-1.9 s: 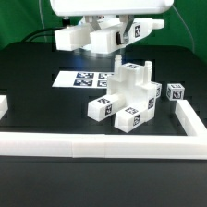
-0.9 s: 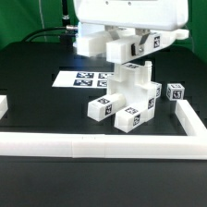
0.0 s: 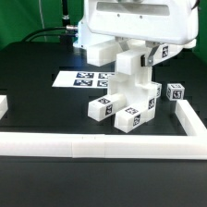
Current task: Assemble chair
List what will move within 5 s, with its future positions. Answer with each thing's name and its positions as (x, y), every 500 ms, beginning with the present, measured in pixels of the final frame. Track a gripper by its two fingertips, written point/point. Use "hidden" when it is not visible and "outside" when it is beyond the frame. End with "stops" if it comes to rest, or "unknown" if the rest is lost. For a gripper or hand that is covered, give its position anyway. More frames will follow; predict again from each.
white chair back: (141, 52) (140, 52) (142, 52) (140, 57) (134, 67) (122, 73) (120, 75) (121, 74) stops
white chair seat with legs: (126, 97) (126, 97) (127, 97) (127, 98) (122, 98) (111, 100) (108, 99) (106, 96) stops
gripper: (130, 62)/(144, 65) (131, 62)/(145, 64) (135, 63)/(149, 65) (132, 64)/(146, 67) (129, 77)/(143, 80) (117, 86)/(132, 88) (107, 88)/(132, 92) (95, 86)/(130, 91) (91, 79)/(126, 84) (94, 81)/(128, 86) (91, 91)/(125, 97)

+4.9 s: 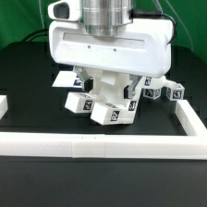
gripper: (91, 90)/(125, 96) (85, 98)/(119, 105) (71, 103)/(105, 109) (71, 78)/(106, 82) (78, 59)/(114, 61) (67, 68)/(106, 64) (68, 67)/(106, 62) (67, 67)/(102, 59) (73, 53)/(105, 46) (73, 49)/(103, 44) (79, 58)/(107, 53)

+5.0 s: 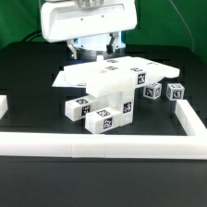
white chair back: (122, 74) (124, 74) (129, 79) (131, 80) (139, 85) (141, 86) stops
white chair seat with legs: (103, 99) (102, 98) (106, 103) (107, 104) (113, 109) (114, 111) stops
gripper: (79, 58)/(107, 53) (90, 67)/(118, 61) (99, 71)/(129, 66) (97, 70)/(127, 65) (114, 77)/(146, 71) (103, 75)/(135, 70) (124, 72)/(156, 68) (138, 74)/(170, 71) (166, 78)/(196, 77) (167, 80)/(197, 80) (170, 88)/(198, 87)

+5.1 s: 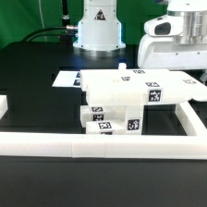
white cube nut with markers: hidden hidden hidden hidden hidden hidden (175, 54) (161, 50) (153, 50) (148, 54) (138, 62)
gripper: (168, 88)/(197, 87) (169, 92)/(197, 91) (169, 93)/(197, 92) (166, 95)/(193, 94) (171, 95)/(182, 94) (174, 81)/(185, 80) (165, 56)/(178, 55) (158, 58)/(171, 57) (150, 55)/(164, 53) (133, 63)/(148, 61) (128, 69)/(143, 67)

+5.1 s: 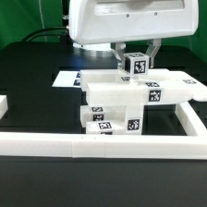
white chair back: (141, 86) (141, 86) (138, 86) stops
white chair seat with legs: (114, 111) (114, 111) (112, 111) stops
white cube nut with markers: (136, 64) (135, 67) (134, 69) (133, 71) (132, 71) (132, 71) (132, 71) (133, 71) (132, 72) (130, 72) (130, 72)
gripper: (128, 69)/(143, 67) (127, 72)/(142, 70) (128, 75)/(142, 74) (123, 76)/(138, 74) (123, 76)/(138, 74) (123, 76)/(139, 75) (123, 75)/(140, 76) (126, 75)/(141, 76) (126, 75)/(139, 77) (126, 75)/(137, 77) (118, 74)/(149, 78)

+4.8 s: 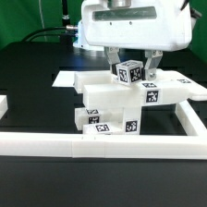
white chair back: (137, 87) (137, 87) (137, 87) (137, 87) (138, 87) (138, 87) (138, 87) (138, 88) (137, 88) (135, 90) (135, 90)
white chair seat with legs: (111, 112) (111, 112) (111, 112) (111, 112) (110, 112) (109, 112) (109, 112) (109, 112) (108, 112) (104, 113) (103, 113)
white cube nut with markers: (130, 72) (130, 72) (130, 72) (130, 72) (129, 72) (127, 72) (127, 73) (127, 73) (125, 74) (120, 74) (120, 74)
gripper: (122, 75)/(143, 78) (115, 74)/(152, 77) (111, 74)/(153, 74) (108, 76)/(148, 73) (119, 75)/(137, 74) (119, 75)/(137, 74) (119, 75)/(136, 75) (122, 74)/(136, 76) (119, 74)/(128, 76) (114, 75)/(117, 78) (112, 74)/(124, 79)

